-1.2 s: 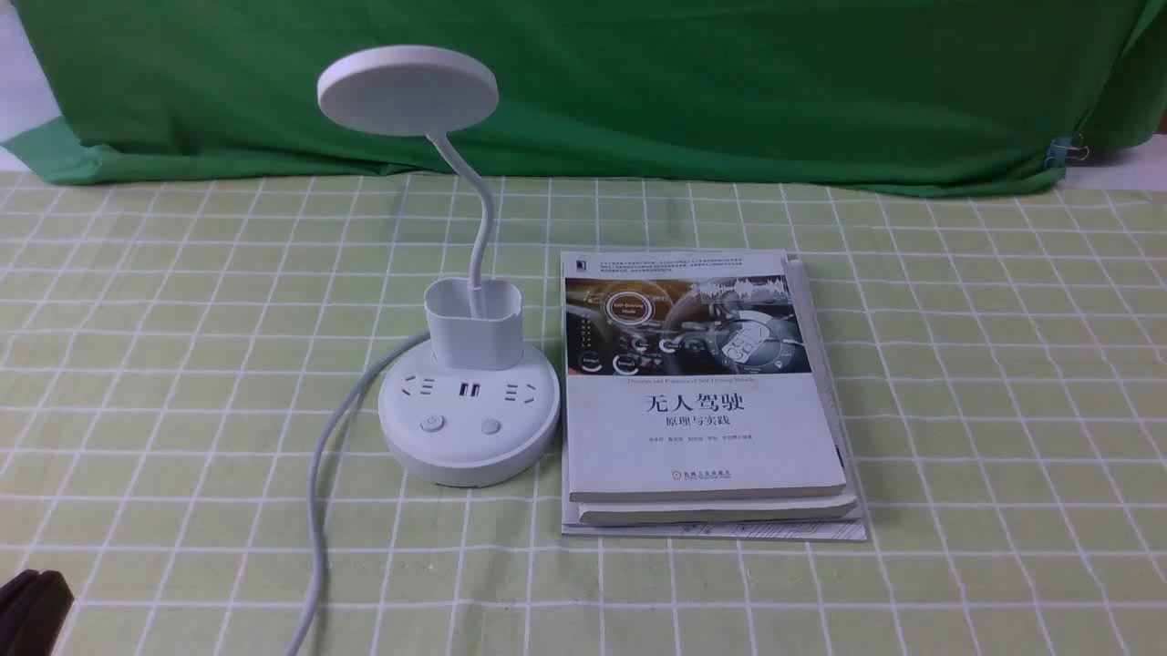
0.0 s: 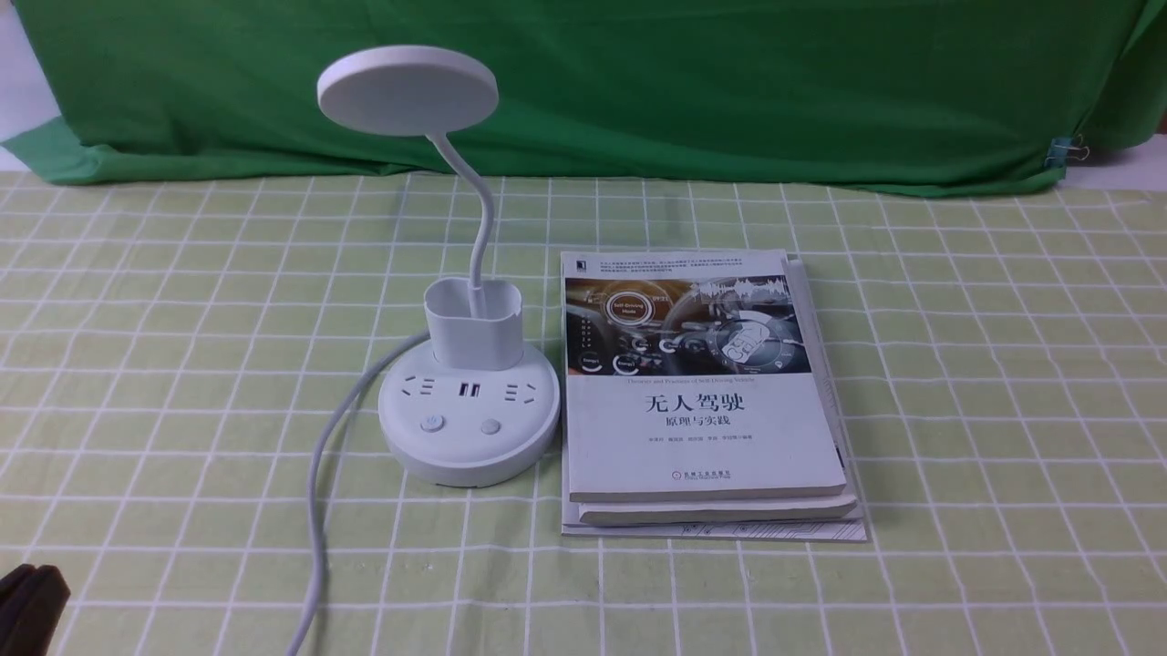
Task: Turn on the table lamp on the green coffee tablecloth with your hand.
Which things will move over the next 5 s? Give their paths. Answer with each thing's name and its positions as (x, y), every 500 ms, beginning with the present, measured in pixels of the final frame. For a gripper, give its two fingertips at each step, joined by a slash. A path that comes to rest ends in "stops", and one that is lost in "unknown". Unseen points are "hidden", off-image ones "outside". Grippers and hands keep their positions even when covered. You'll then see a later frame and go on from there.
robot's left gripper: (33, 593)/(37, 593) outside outside (97, 370)/(100, 369) (307, 466)/(310, 466) (476, 430)/(479, 432) (500, 408)/(504, 410) (500, 415)/(502, 416) (486, 408)/(488, 409) (495, 416)/(497, 417) (453, 424)/(456, 425)

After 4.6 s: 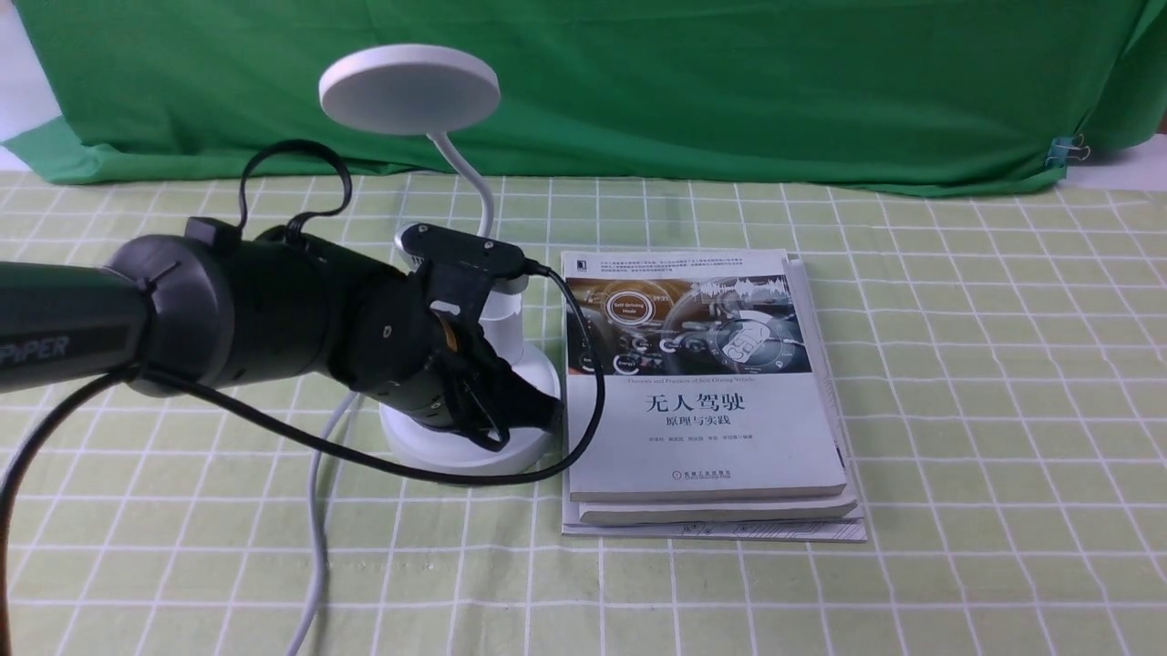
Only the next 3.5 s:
robot's left gripper: (495, 417)/(497, 418) (422, 462)/(424, 463) (254, 525)/(257, 527) (226, 516)/(229, 517) (213, 494)/(217, 496) outside outside outside

